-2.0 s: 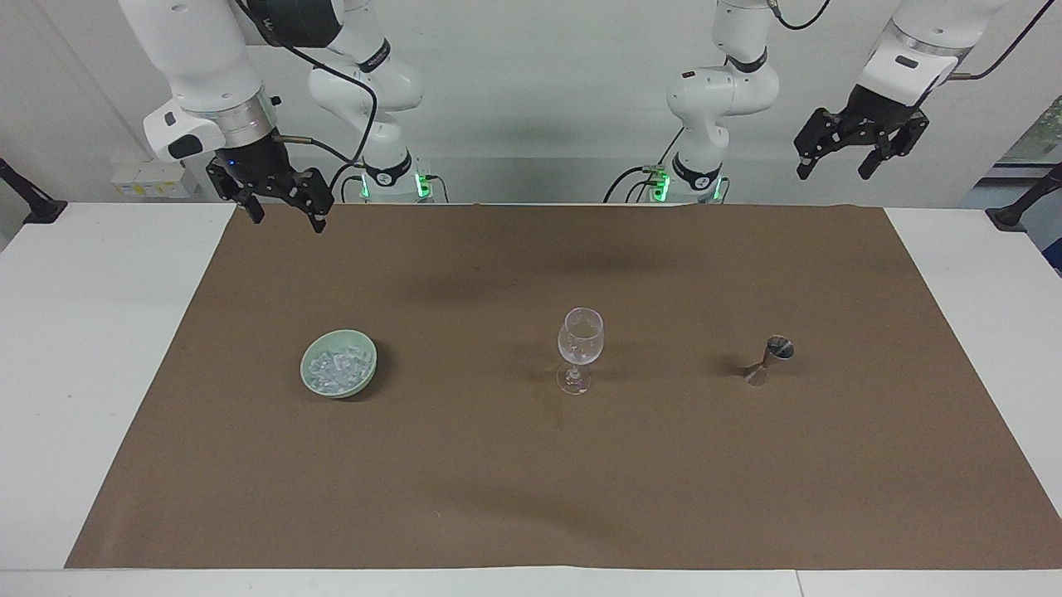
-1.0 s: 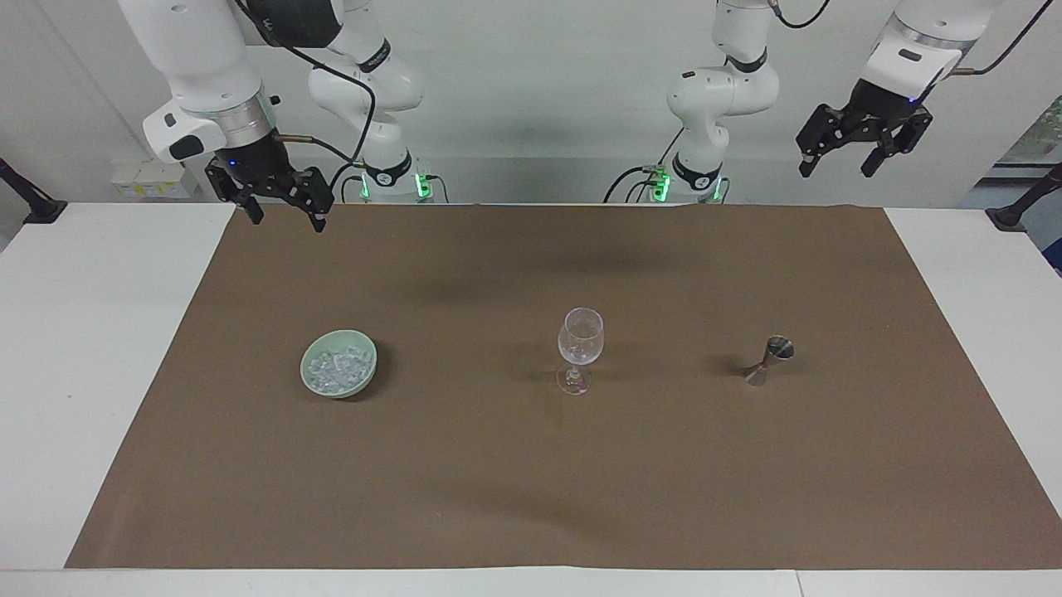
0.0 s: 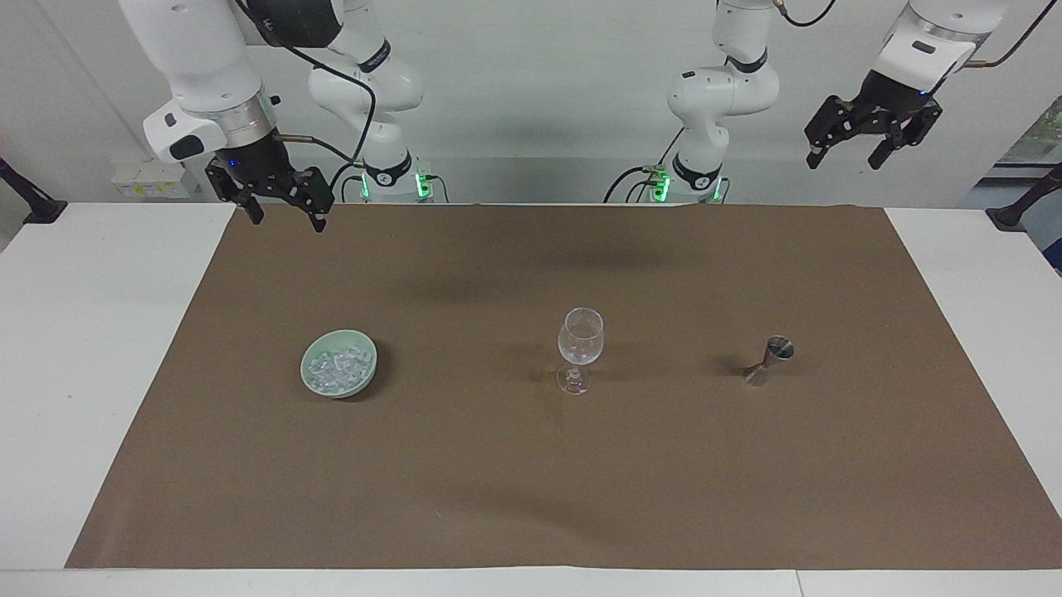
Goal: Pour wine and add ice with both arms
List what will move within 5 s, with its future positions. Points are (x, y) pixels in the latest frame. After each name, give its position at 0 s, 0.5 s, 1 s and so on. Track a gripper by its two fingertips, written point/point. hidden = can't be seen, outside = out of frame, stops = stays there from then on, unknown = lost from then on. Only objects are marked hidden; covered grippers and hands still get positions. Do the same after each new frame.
robot's left gripper: (814, 164)/(871, 164) (807, 180)/(862, 180) (801, 191)/(854, 191) (805, 192)/(849, 191) (815, 219)/(842, 207) (829, 254)/(833, 221) (844, 291)/(834, 250) (833, 318)/(822, 274) (832, 349)/(817, 302) (831, 374)/(813, 327) (829, 381)/(809, 337)

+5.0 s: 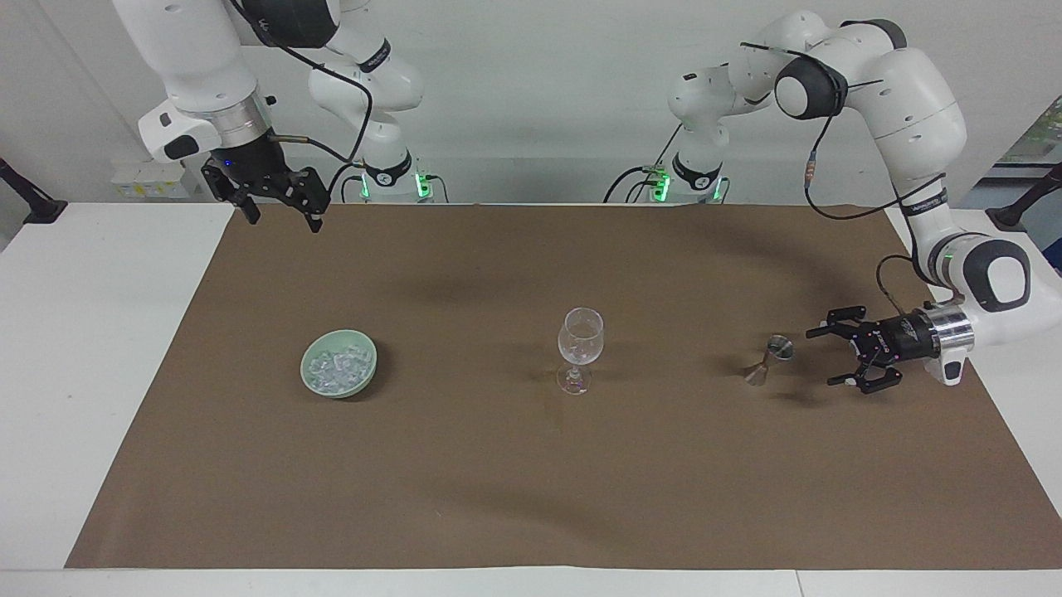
robot's left gripper: (829, 380)/(809, 337) (816, 379)/(796, 339) (803, 384)/(784, 344) (790, 384)/(773, 345) (783, 387)/(766, 348) (775, 387)/(760, 349) (776, 387)/(759, 349) (772, 385)/(758, 352) (770, 383)/(758, 355) stops

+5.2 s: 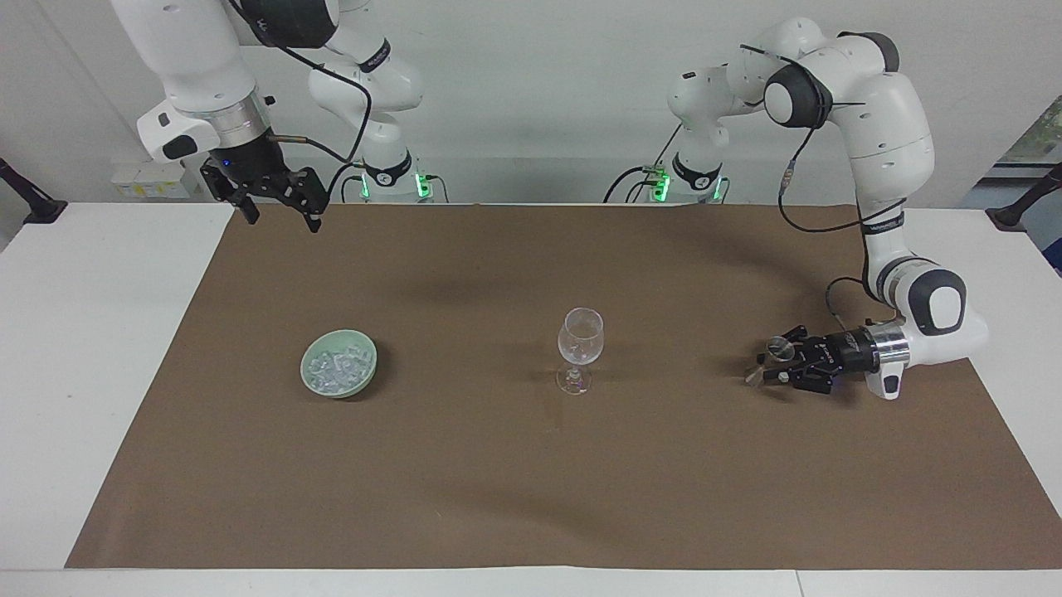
metal jigger: (768, 362) (768, 363) (769, 363) (771, 359) (771, 350) (762, 336) (735, 320) (699, 309) (665, 306) (648, 306) (642, 304)
robot's left gripper: (765, 377)/(759, 361) (763, 373)/(760, 365) (763, 373)/(760, 365) (765, 371)/(761, 361) (768, 361)/(764, 352) (757, 346)/(754, 336) (727, 332)/(725, 321) (688, 320)/(687, 310) (662, 320)/(660, 309) (640, 321)/(638, 310) (637, 320)/(635, 309)

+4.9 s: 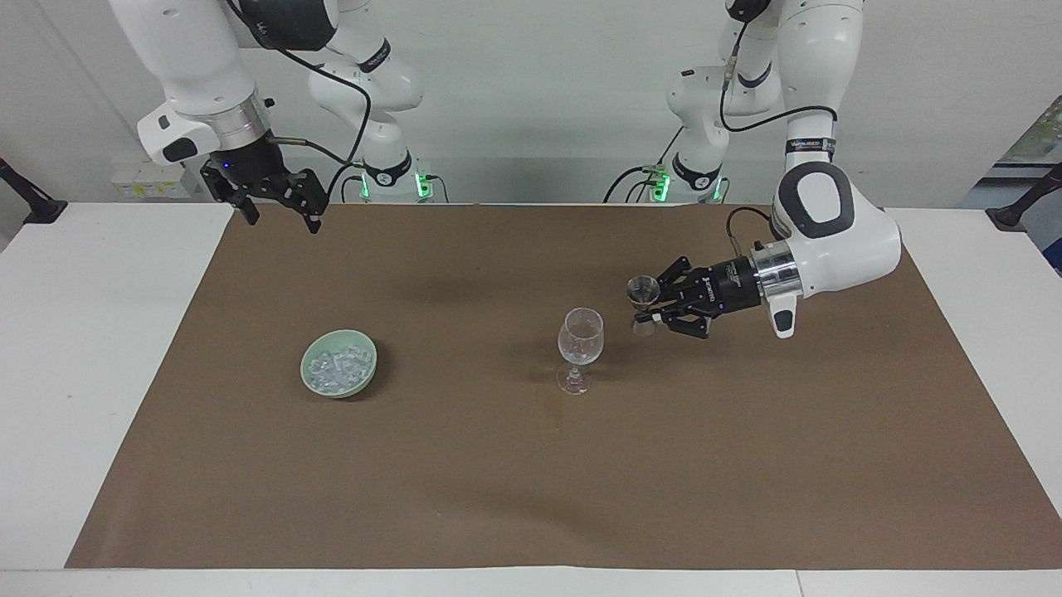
metal jigger: (644, 303) (635, 307) (629, 309) (625, 310) stops
robot's left gripper: (638, 319)/(636, 308) (631, 324)/(629, 314) (627, 324)/(625, 313) (626, 324)/(623, 314) (624, 329)/(622, 318) (626, 331)/(623, 320) (623, 332)/(620, 322) (620, 331)/(618, 321) (623, 332)/(620, 322) (624, 328)/(622, 318) (624, 323)/(622, 313)

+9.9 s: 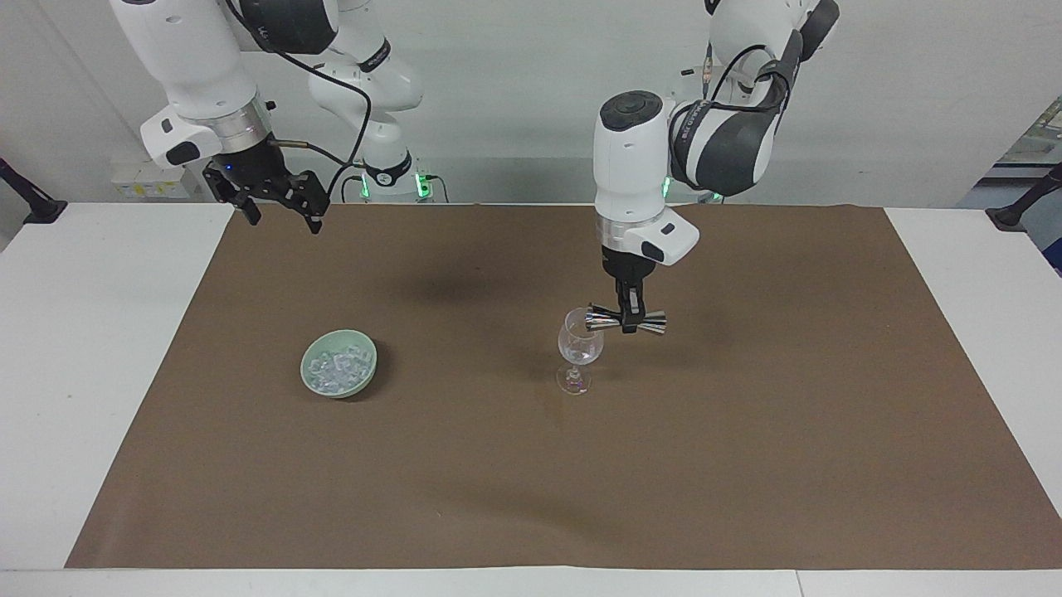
metal jigger: (626, 320) (627, 322) (627, 321) (626, 320) (629, 322) (631, 323) (627, 322) (614, 314) (619, 304) (651, 299) (692, 295)
robot's left gripper: (630, 331)/(628, 323) (631, 332)/(629, 324) (631, 332)/(629, 323) (630, 331)/(628, 323) (633, 333)/(632, 325) (634, 333)/(632, 325) (632, 333)/(631, 324) (617, 324)/(617, 316) (620, 316)/(620, 307) (651, 310)/(652, 300) (693, 306)/(694, 296)
robot's right gripper: (259, 220)/(315, 228) (258, 221)/(315, 229) (257, 221)/(314, 229) (258, 221)/(314, 229) (258, 221)/(315, 230) (256, 224)/(313, 232) (256, 224)/(313, 233) (256, 225)/(314, 233) (256, 225)/(314, 233) (255, 233)/(312, 240) (262, 263)/(318, 268)

